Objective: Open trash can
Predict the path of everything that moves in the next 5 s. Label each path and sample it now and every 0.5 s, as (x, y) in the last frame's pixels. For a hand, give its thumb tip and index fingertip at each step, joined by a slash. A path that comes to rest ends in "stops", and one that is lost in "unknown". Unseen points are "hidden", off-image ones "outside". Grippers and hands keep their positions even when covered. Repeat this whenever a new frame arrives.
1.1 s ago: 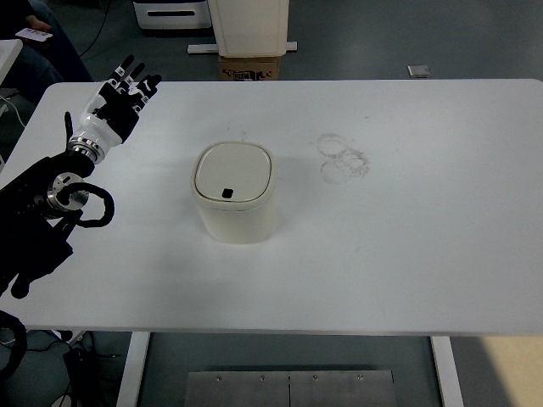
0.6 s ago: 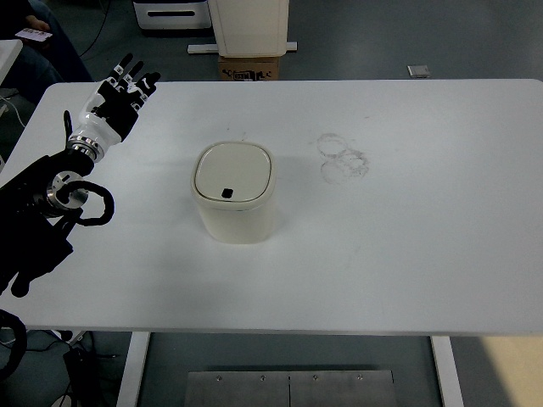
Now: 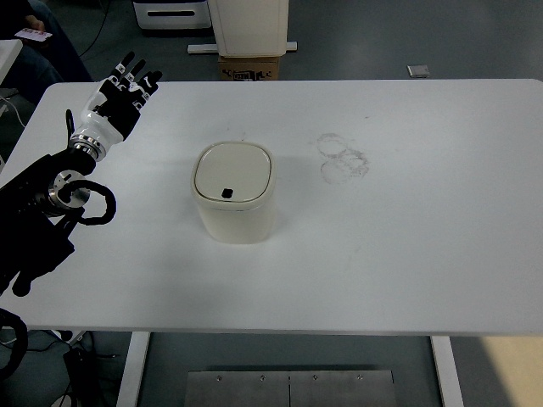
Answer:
black and white robot hand: (160, 74)/(133, 53) (173, 57)/(150, 32) (186, 39)/(166, 12) (205, 54)/(199, 16) (236, 118)/(257, 57) (234, 162)/(272, 96) (210, 192)/(259, 132) (187, 223)/(245, 169) (197, 228)/(255, 175) (203, 225)/(261, 172) (217, 156)/(267, 92)

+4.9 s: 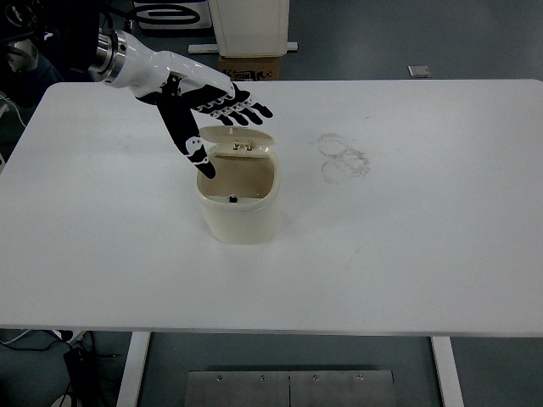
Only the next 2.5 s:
black and white robot hand: (213, 176)/(271, 115) (231, 81)/(251, 5) (227, 38)/(213, 0) (207, 60)/(182, 21) (180, 92)/(151, 62) (177, 91)/(147, 63)

